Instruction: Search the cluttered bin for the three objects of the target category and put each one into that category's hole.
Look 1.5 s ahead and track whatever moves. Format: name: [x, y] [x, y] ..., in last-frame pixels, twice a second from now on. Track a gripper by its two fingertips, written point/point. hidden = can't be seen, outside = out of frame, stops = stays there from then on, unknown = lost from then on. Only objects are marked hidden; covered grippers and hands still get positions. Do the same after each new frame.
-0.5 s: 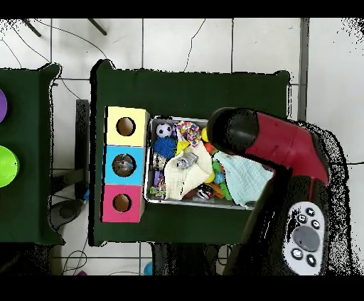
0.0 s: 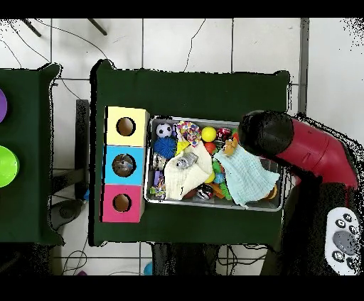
gripper: [258, 122]/[272, 122] [247, 127]/[259, 127] [230, 138]/[242, 138] [219, 145]/[231, 145]

